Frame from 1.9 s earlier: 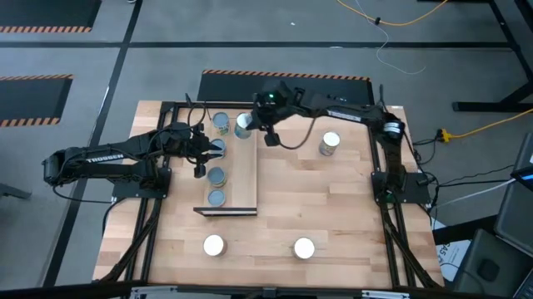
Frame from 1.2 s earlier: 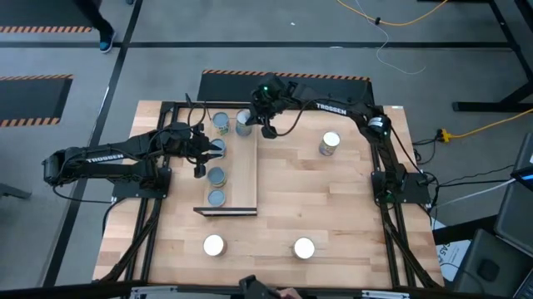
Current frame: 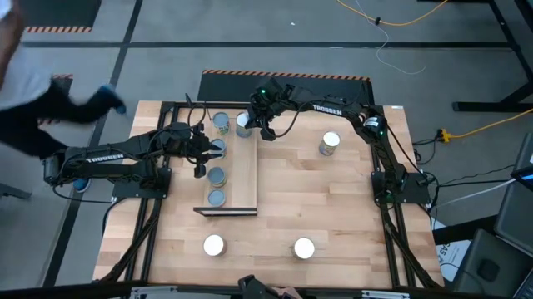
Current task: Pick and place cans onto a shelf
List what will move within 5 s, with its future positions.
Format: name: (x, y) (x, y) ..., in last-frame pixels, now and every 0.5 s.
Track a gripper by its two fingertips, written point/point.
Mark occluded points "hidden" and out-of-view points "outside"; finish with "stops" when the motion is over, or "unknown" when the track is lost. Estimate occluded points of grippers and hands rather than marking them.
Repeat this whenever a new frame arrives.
robot's left gripper: (222, 150)/(223, 155) (222, 150)/(223, 155) (222, 150)/(223, 155) (222, 150)/(223, 155) (222, 150)/(223, 155) (223, 150)/(223, 155) (230, 145)/(230, 150) (232, 162)/(231, 168) (230, 177)/(230, 183) (233, 185)/(232, 191) (233, 187)/(232, 193)
robot's right gripper: (246, 128)/(246, 127) (246, 128)/(245, 126) (246, 129)/(245, 124) (249, 122)/(248, 117) (270, 122)/(268, 117) (299, 143)/(298, 138) (318, 150)/(318, 145) (327, 153)/(327, 147) (324, 172)/(323, 167) (327, 213)/(323, 208) (325, 251)/(319, 245)

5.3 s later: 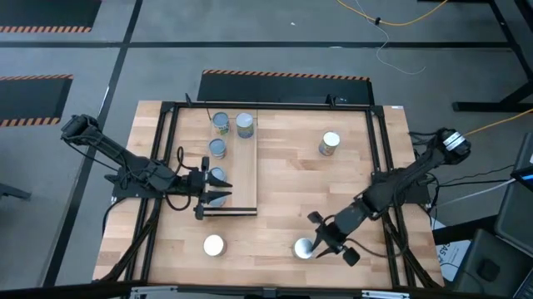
green label can: (303, 248) (303, 248) (303, 248) (303, 247) (304, 245) (303, 245) (297, 242) (288, 222) (278, 197) (267, 174) (254, 155)
robot's right gripper: (317, 258)/(312, 252) (313, 258)/(309, 252) (312, 257)/(307, 252) (310, 255)/(309, 253) (310, 254)/(310, 254) (309, 255)/(309, 254) (304, 253)/(304, 253) (294, 232)/(294, 232) (284, 206)/(284, 206) (277, 183)/(277, 183) (265, 161)/(265, 161)

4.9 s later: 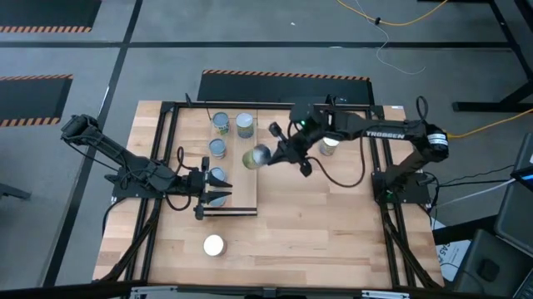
green label can: (257, 157) (246, 145) (244, 146) (245, 150) stops
robot's right gripper: (269, 166)/(269, 166) (254, 152)/(254, 152) (252, 149)/(252, 149) (251, 154)/(251, 154) (252, 154)/(251, 154) (252, 155)/(251, 154) (251, 154)/(250, 153) (251, 155)/(248, 151) (261, 148)/(257, 145) (297, 146)/(294, 142) (325, 153)/(322, 148)

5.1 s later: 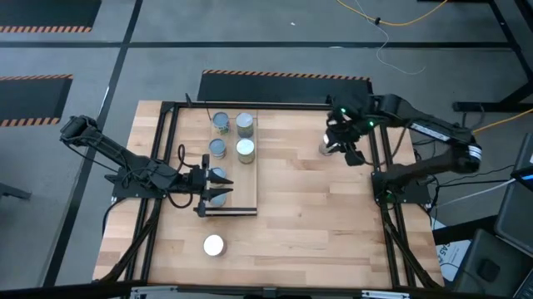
pale label can: (329, 144) (329, 144) (329, 144) (329, 144) (327, 143) (323, 142) (317, 142) (297, 147) (270, 161) (254, 170) (248, 172)
robot's right gripper: (328, 153)/(326, 149) (338, 150)/(337, 146) (333, 149)/(332, 145) (333, 148)/(333, 144) (331, 149)/(331, 144) (328, 145)/(328, 144) (321, 146)/(321, 146) (305, 149)/(305, 149) (276, 165)/(276, 165) (256, 172)/(256, 172) (250, 175)/(250, 175)

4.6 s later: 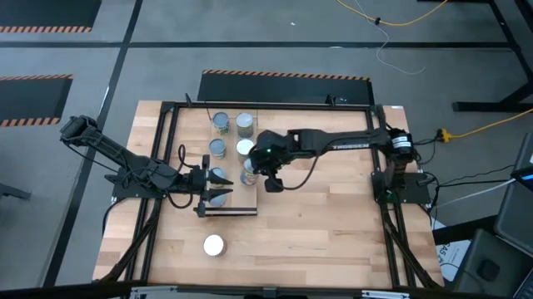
robot's left gripper: (234, 184)/(233, 190) (234, 184)/(233, 190) (234, 184)/(233, 190) (234, 184)/(233, 190) (234, 184)/(233, 190) (234, 184)/(233, 190) (234, 184)/(233, 190) (234, 185)/(233, 191) (232, 191)/(230, 197) (243, 226)/(241, 232) (231, 268)/(230, 274)
robot's right gripper: (254, 173)/(254, 173) (250, 175)/(250, 175) (250, 176)/(249, 174) (250, 176)/(249, 174) (262, 168)/(262, 166) (264, 162)/(264, 160) (256, 172)/(256, 170) (259, 174)/(259, 172) (280, 175)/(280, 173) (293, 179)/(293, 177) (308, 180)/(308, 178)

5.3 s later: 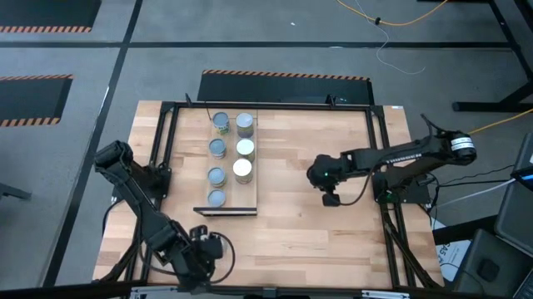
red label can: (215, 245) (215, 245) (215, 245) (215, 245) (218, 250) (238, 262) (269, 238) (279, 208) hidden hidden hidden
robot's left gripper: (216, 264)/(216, 269) (211, 252)/(211, 258) (212, 253)/(212, 258) (213, 254)/(213, 255) (217, 261)/(217, 261) (233, 269)/(233, 269) (261, 245)/(261, 245) (276, 214)/(276, 214) (258, 193)/(258, 193) (246, 200)/(246, 200) (242, 201)/(242, 201)

